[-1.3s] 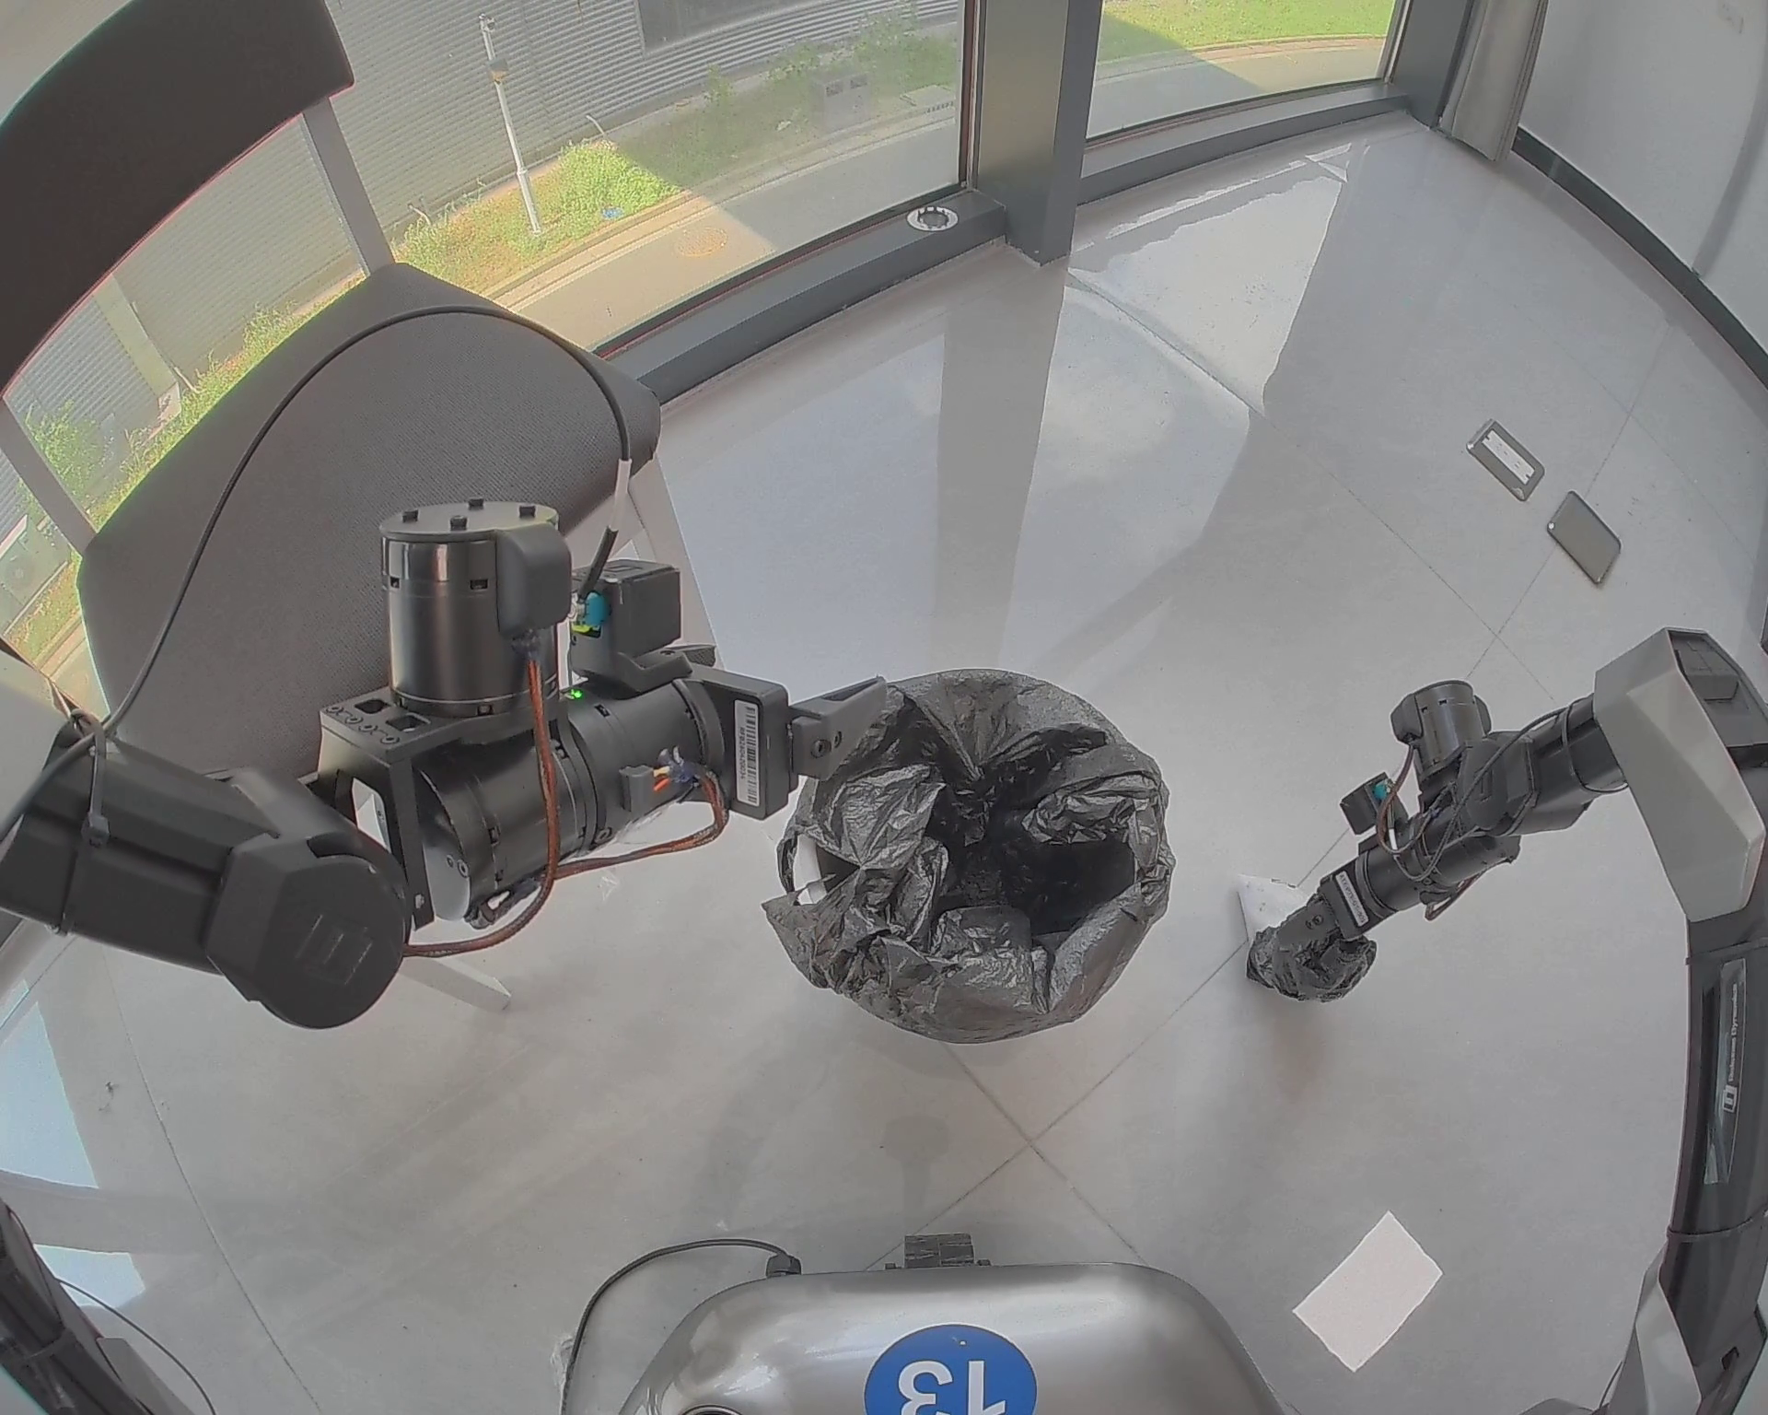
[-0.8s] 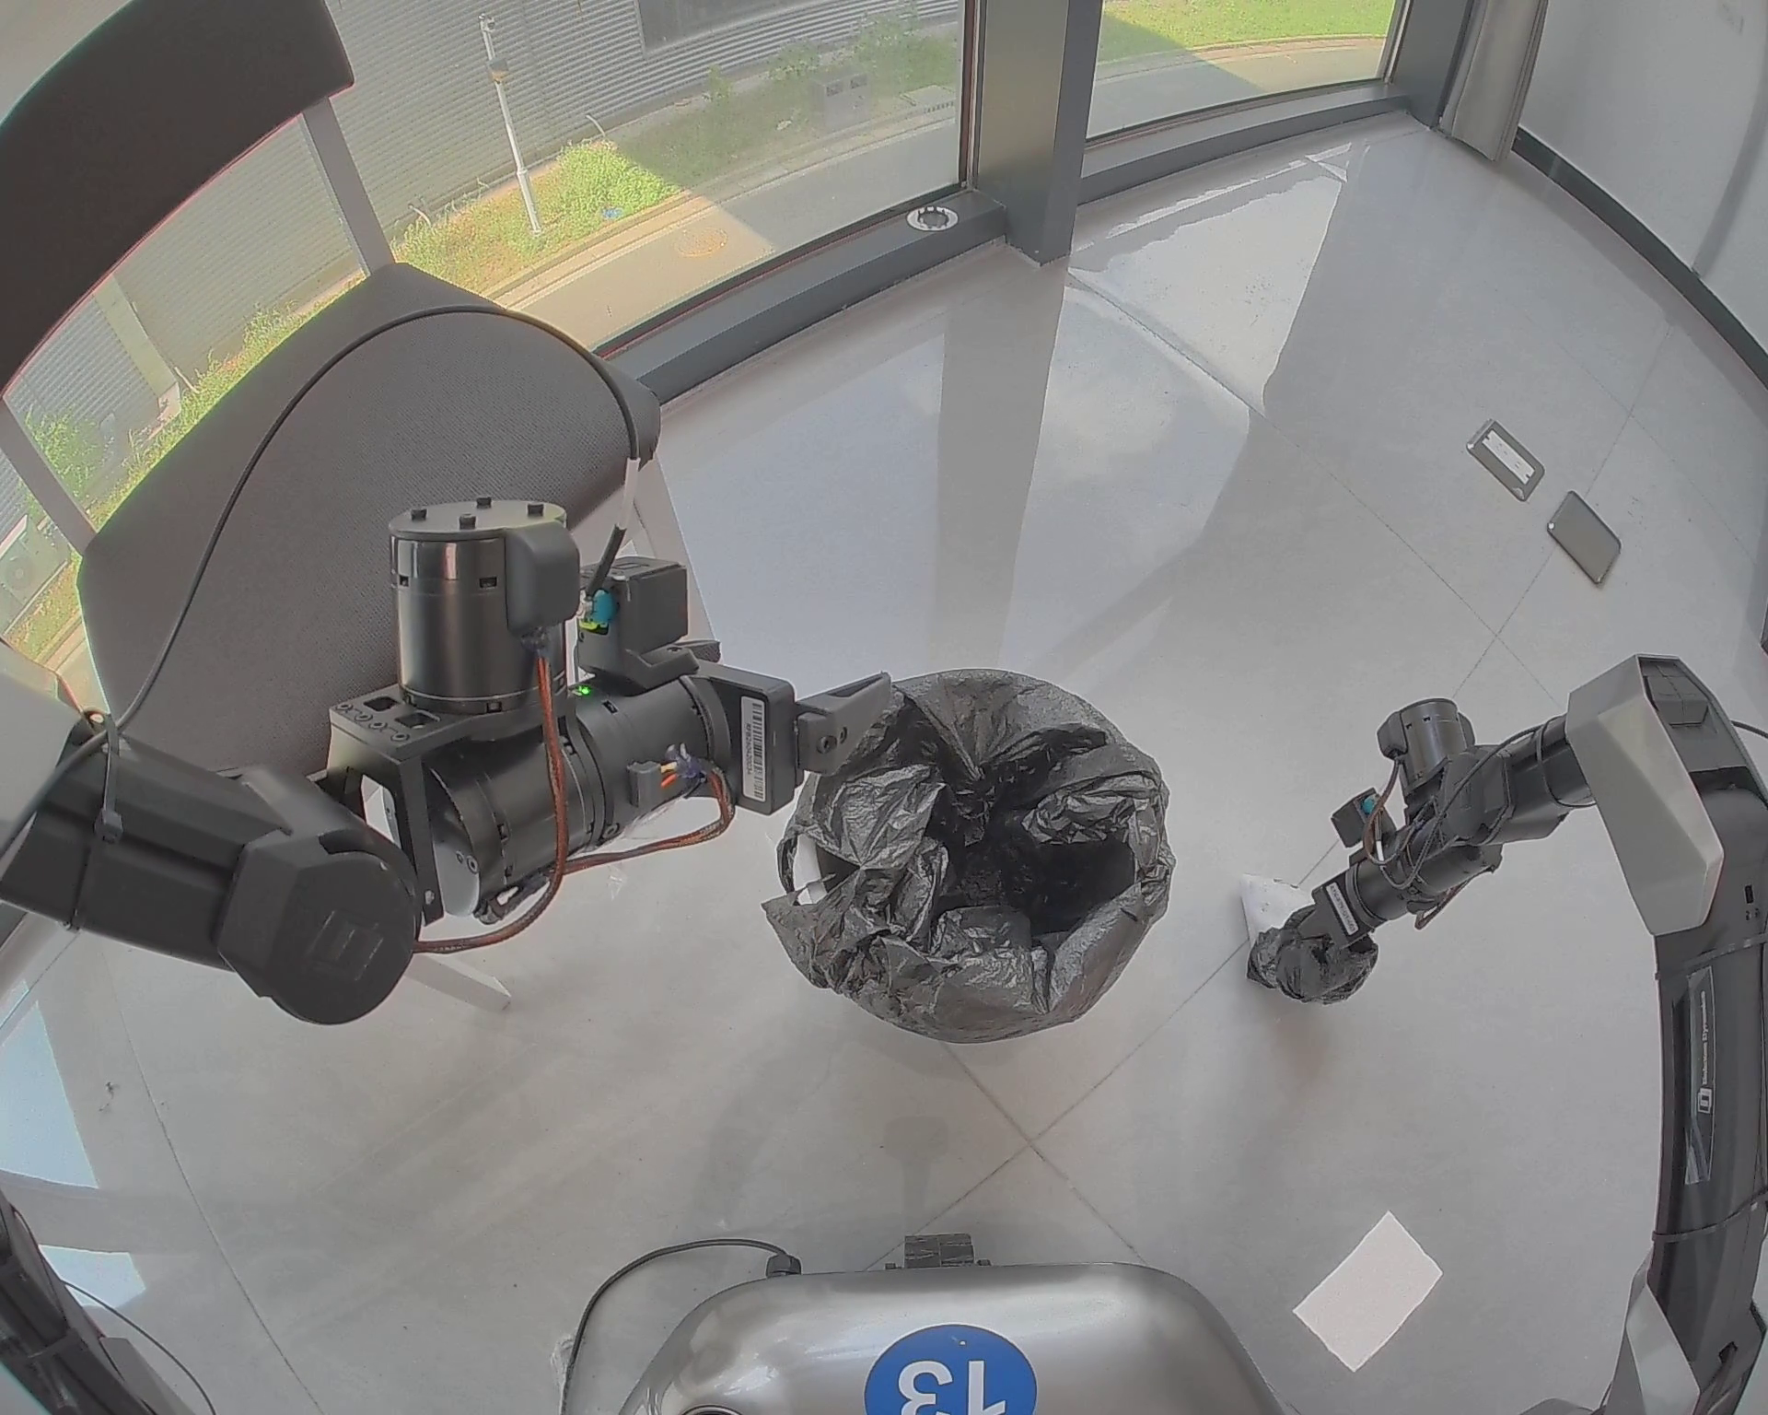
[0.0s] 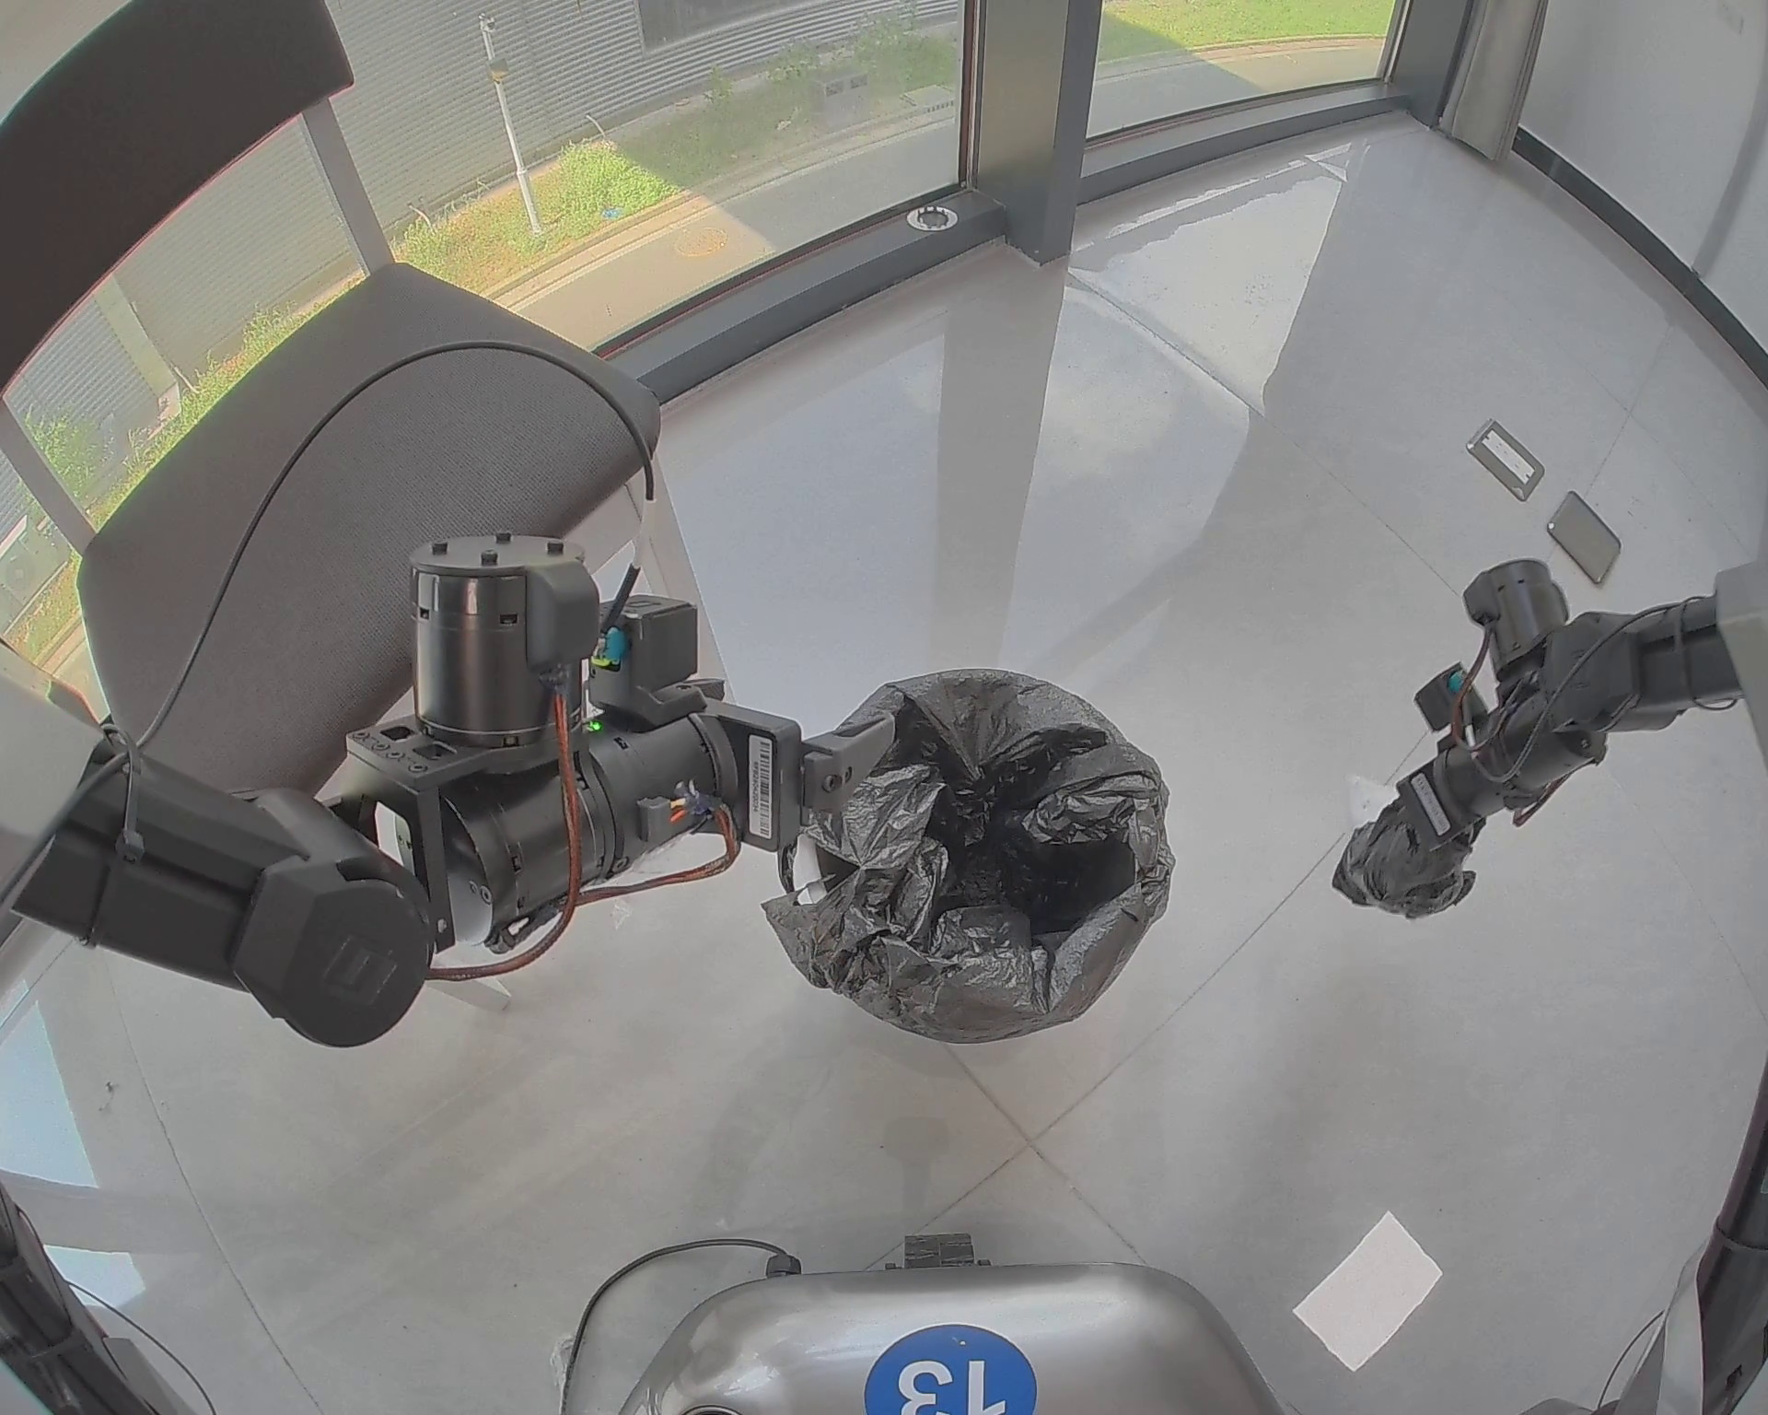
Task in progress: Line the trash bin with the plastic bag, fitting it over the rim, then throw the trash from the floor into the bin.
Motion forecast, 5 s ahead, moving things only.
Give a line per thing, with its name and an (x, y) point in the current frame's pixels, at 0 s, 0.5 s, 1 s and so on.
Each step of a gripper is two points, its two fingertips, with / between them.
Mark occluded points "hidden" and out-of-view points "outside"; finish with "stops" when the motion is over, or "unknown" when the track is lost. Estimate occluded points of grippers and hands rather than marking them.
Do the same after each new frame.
crumpled black and white plastic trash: (1401, 854) (1300, 761) (1172, 728) (1057, 783) (1029, 837) (1010, 879) stops
robot's left gripper: (728, 692)/(887, 736) (715, 729)/(874, 778) (694, 735)/(855, 786) (670, 704)/(833, 752) (665, 692)/(828, 740) (646, 688)/(809, 734) (632, 728)/(794, 774) (576, 829)/(738, 876) (455, 756)/(629, 774) (20, 770)/(150, 780) outside
robot's right gripper: (1410, 818)/(1414, 815) (1361, 657)/(1365, 653) (1170, 664)/(1175, 659) (1049, 740)/(1053, 734) (1013, 787)/(1018, 781) (960, 844)/(1047, 734) (998, 788)/(1105, 686) (1256, 735)/(1384, 664) (1580, 774)/(1689, 722) outside outside

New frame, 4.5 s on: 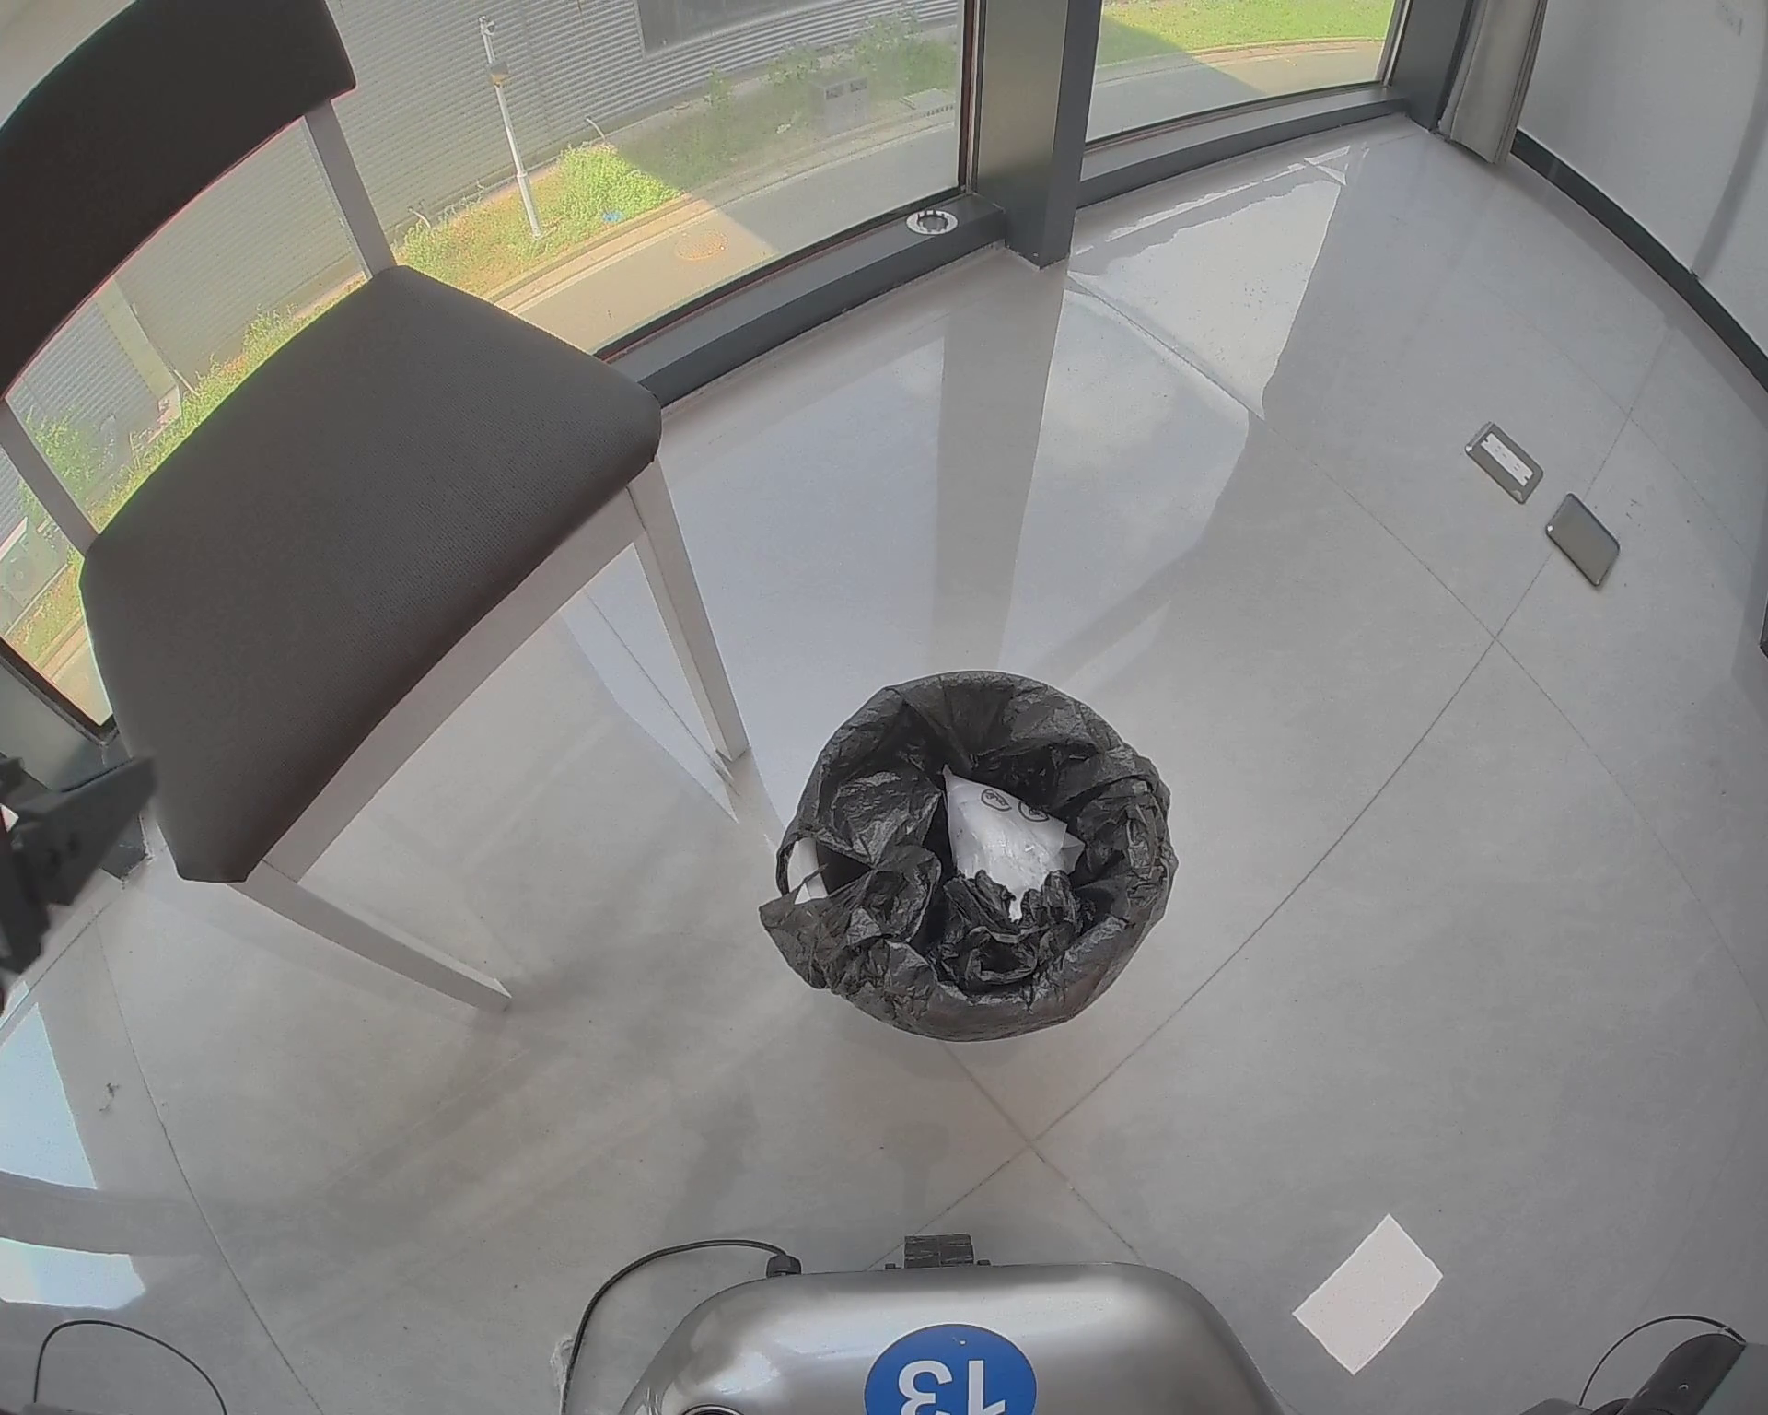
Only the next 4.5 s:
robot's left gripper: (20, 770)/(150, 780) outside outside outside outside (81, 1179)/(208, 1248) (101, 1188)/(233, 1267) stops
robot's right gripper: outside outside (1715, 1153)/outside (1665, 1194)/(1760, 1116) stops

